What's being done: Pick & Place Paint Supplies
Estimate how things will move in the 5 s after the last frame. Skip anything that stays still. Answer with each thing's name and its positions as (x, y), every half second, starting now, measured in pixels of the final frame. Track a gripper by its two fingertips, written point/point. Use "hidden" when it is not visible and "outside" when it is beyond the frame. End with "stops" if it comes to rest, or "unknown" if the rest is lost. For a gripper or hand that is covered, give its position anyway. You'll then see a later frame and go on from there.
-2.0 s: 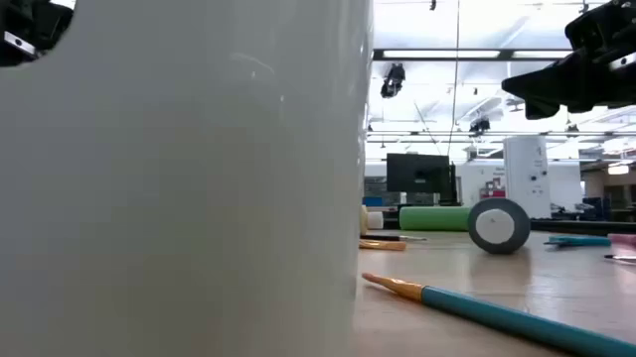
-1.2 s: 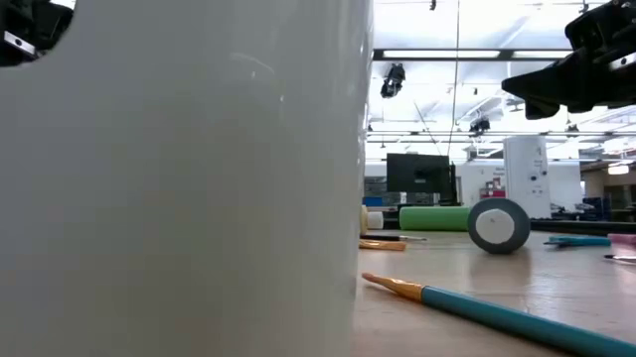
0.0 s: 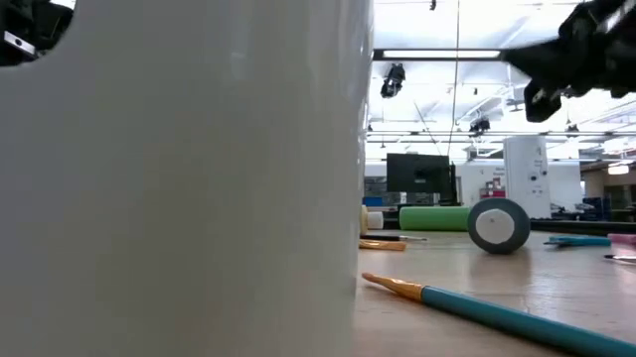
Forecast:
gray paint bottle: (498, 225) (498, 225) (498, 225) (498, 225) (498, 225) (498, 225) (501, 225) (517, 225) (517, 225) (510, 224) (505, 215)
right gripper: (500, 57)/(501, 53) outside outside (528, 25)/(532, 25) (532, 82)/(538, 82) (524, 132)/(540, 131) (484, 166)/(540, 165) (482, 210)/(550, 209) (478, 231)/(547, 230) (480, 230)/(534, 229) (482, 223)/(527, 221)

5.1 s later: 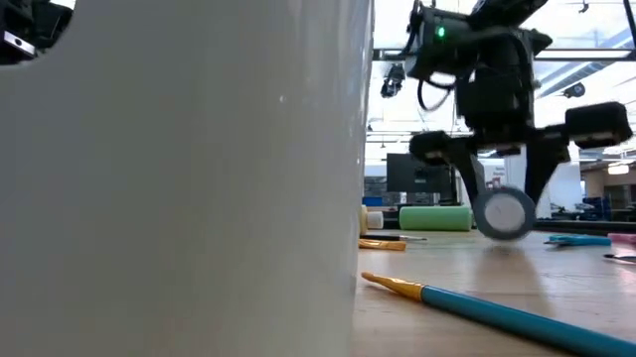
gray paint bottle: (504, 213) (443, 83) (396, 8) hidden hidden hidden (15, 64) hidden hidden hidden (2, 45)
right gripper: (482, 221)/(527, 219) (437, 95)/(462, 91) (378, 0)/(413, 0) (297, 0)/(338, 0) (193, 0)/(239, 0) (72, 26)/(95, 20) (11, 84)/(0, 71) (5, 118)/(0, 108) (8, 123)/(0, 113) (15, 119)/(0, 109) (25, 119)/(0, 109)

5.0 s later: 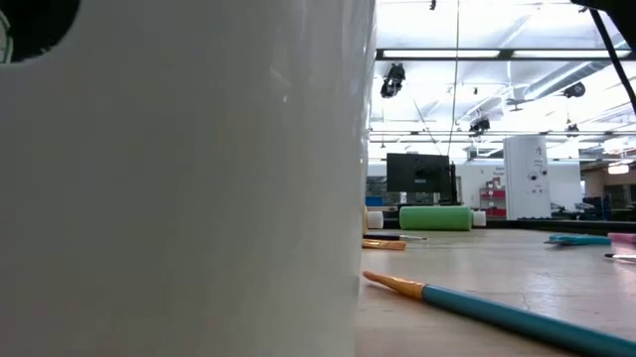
white plastic bin: (184, 182) (184, 182) (201, 184) (218, 185) stops
right gripper: (25, 119)/(0, 109) (35, 109)/(0, 99) outside outside outside (234, 45)/(283, 40) (238, 104)/(293, 99) (263, 114)/(318, 109) (293, 149)/(333, 146) (323, 183)/(348, 183) (336, 221)/(345, 226)

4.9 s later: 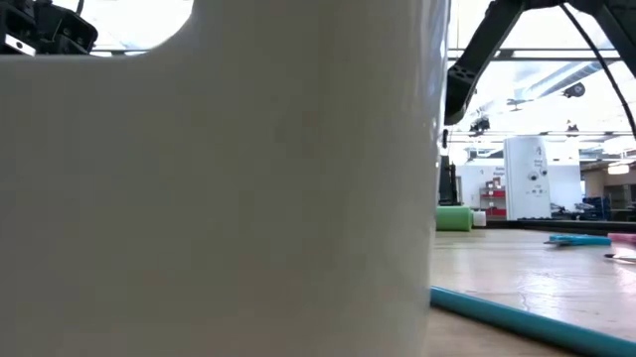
right gripper: (336, 221)/(346, 226) (337, 224)/(343, 228) (335, 203)/(341, 207) (316, 141)/(324, 143) (252, 66)/(265, 63) (141, 40)/(133, 27) (42, 57)/(13, 37) (23, 105)/(0, 88) (35, 109)/(0, 84) outside outside

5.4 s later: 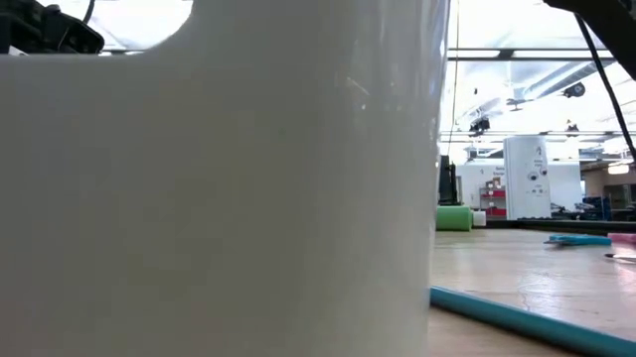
right gripper: outside outside (229, 45)/(263, 35) (281, 64)/(308, 57) (343, 97)/(362, 93) (396, 162)/(409, 163) (423, 202)/(430, 206) (429, 213)/(433, 219) (433, 218)/(435, 222) (431, 220)/(433, 224) (400, 160)/(404, 163)

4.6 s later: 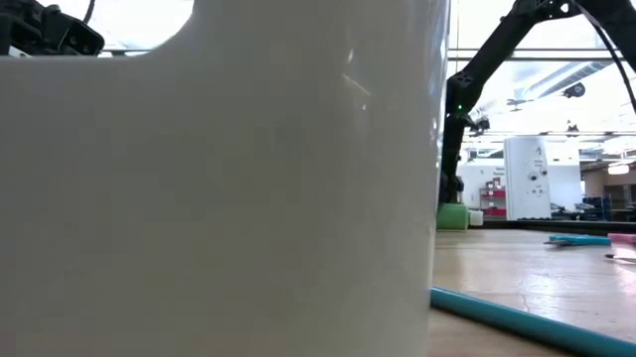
green paint bottle: (438, 216) hidden hidden hidden (159, 20) (91, 35) (30, 55) hidden hidden hidden hidden
right gripper: (430, 220)/(432, 224) (393, 144)/(397, 148) (351, 84)/(357, 86) (288, 41)/(297, 40) (205, 10)/(197, 9) (97, 10)/(70, 0) (29, 49)/(0, 26) (20, 84)/(0, 64) outside outside outside

